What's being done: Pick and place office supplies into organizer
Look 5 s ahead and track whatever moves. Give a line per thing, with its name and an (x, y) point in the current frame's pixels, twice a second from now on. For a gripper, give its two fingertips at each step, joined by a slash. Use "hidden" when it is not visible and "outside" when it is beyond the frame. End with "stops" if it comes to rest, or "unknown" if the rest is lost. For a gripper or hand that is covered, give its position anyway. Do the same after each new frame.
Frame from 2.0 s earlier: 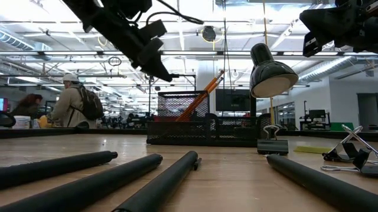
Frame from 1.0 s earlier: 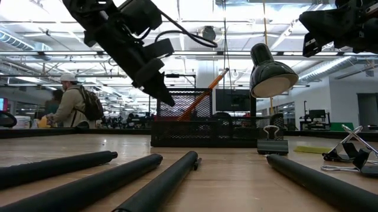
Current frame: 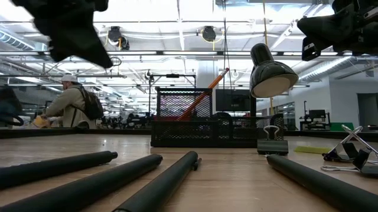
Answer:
black pen: (53, 167) (53, 167) (53, 167) (53, 167) (53, 167) (55, 166) (62, 161) (91, 95) (120, 28) (210, 10) (205, 33)
robot's left gripper: (113, 68)/(113, 68) (82, 15)/(82, 15) (89, 44)/(90, 43) (94, 85)/(108, 79) (77, 135)/(99, 133) (57, 198)/(76, 206) (80, 202)/(81, 203) (125, 149)/(127, 150) outside outside (231, 15)/(232, 15)
robot's right gripper: (300, 25)/(299, 26) (300, 22)/(299, 23) (300, 24)/(299, 26) (300, 33)/(298, 34) (300, 33)/(299, 34) (300, 33)/(299, 34) (300, 39)/(299, 41) (302, 42)/(301, 43) (304, 39)/(303, 40) (304, 32)/(302, 34) (311, 24)/(309, 26)

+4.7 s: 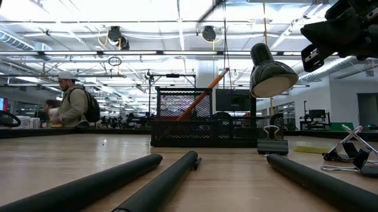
black pen: (210, 10) (202, 49) (193, 76) (189, 88) (189, 103) (182, 114) stops
robot's left gripper: outside (219, 30)/(220, 30) (203, 69)/(203, 69) (201, 70)/(201, 70) (204, 87)/(204, 86) (203, 87)/(206, 85) (199, 40)/(203, 33) (172, 27)/(178, 11) (172, 96)/(194, 72) (185, 78)/(201, 67) (125, 125)/(135, 123)
robot's right gripper: (304, 32)/(303, 33) (311, 24)/(309, 25) (311, 19)/(309, 21) (306, 19)/(305, 20) (306, 17)/(305, 19) (306, 19)/(305, 21) (308, 19)/(307, 21) (308, 26)/(306, 27) (308, 27)/(306, 28) (307, 29)/(305, 31) (306, 30)/(304, 31)

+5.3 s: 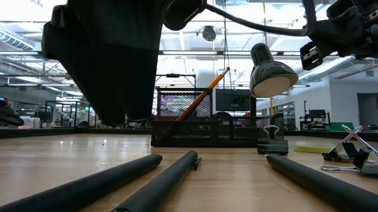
black pen: (87, 188) (80, 187) (74, 184) (103, 152) (152, 57) (174, 17) (214, 20) (198, 15) (190, 34) (194, 41) (196, 73)
black pen: (161, 186) (161, 186) (164, 186) (178, 186) stops
robot's left gripper: (123, 124)/(147, 112) (120, 172)/(147, 183) outside outside (182, 49)/(184, 49) outside (242, 9)/(243, 8) outside (197, 17)/(197, 16) (202, 26)/(203, 26) (208, 62)/(208, 61)
robot's right gripper: (306, 30)/(304, 31) (306, 30)/(305, 32) (306, 31)/(304, 32) (306, 32)/(304, 33) (306, 33)/(304, 34) (305, 34)/(304, 36) (306, 35)/(304, 37) (305, 37)/(304, 39) (305, 36)/(303, 38) (302, 38)/(301, 39) (302, 39)/(301, 40)

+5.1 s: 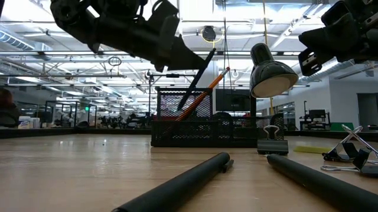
black pen: (197, 79) (192, 90) (194, 98) (188, 108) (187, 110) (187, 110) (187, 110) (187, 110) hidden hidden (187, 110)
black pen: (178, 186) (178, 186) (178, 186) (178, 186) (178, 186) (178, 186) (178, 186) (165, 186) (144, 174) (175, 113) (206, 53)
robot's left gripper: (207, 66)/(207, 65) (202, 78)/(203, 78) (206, 88)/(207, 88) (205, 81)/(210, 78) (191, 37)/(196, 30) (214, 47)/(218, 43) (204, 116)/(218, 111) (196, 165)/(233, 164) (175, 197)/(185, 204) (187, 186)/(189, 189) (248, 48)/(249, 48)

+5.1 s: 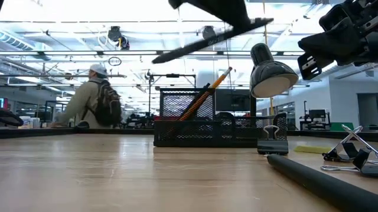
black pen: (213, 41) (196, 8) (222, 13) (217, 26) (207, 49) (201, 76) (195, 97) (191, 104) (189, 108) stops
robot's left gripper: (246, 26)/(247, 25) outside outside outside (209, 39)/(209, 39) (203, 63)/(203, 63) (205, 83)/(205, 83) (203, 87)/(205, 86) (186, 51)/(191, 48) (184, 42)/(191, 34) (314, 31)/(316, 29)
robot's right gripper: (302, 45)/(300, 46) (305, 43)/(303, 44) (303, 35)/(303, 35) (303, 36)/(303, 36) (302, 41)/(302, 41) (296, 45)/(296, 45) stops

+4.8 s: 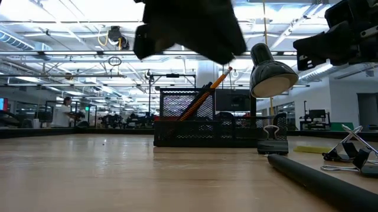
black pen: (325, 185) (321, 186) (317, 187) (234, 187) (183, 185) (146, 184) (104, 179) (62, 174) (37, 171) stops
robot's left gripper: (238, 55)/(247, 44) (365, 89)/(367, 89) (350, 165)/(351, 165) outside (199, 178)/(200, 178) (140, 201)/(139, 201) (88, 204)/(86, 205) (24, 202)/(22, 203) (134, 113)/(132, 113) outside (130, 28)/(141, 21)
robot's right gripper: (296, 46)/(295, 46) (295, 40)/(295, 40) (295, 40)/(295, 40) (295, 40)/(295, 40) (295, 39)/(295, 39) (295, 39)/(295, 39) (295, 41)/(295, 41) (295, 41)/(295, 41) (295, 39)/(294, 40) (295, 36)/(294, 37) (295, 36)/(294, 36)

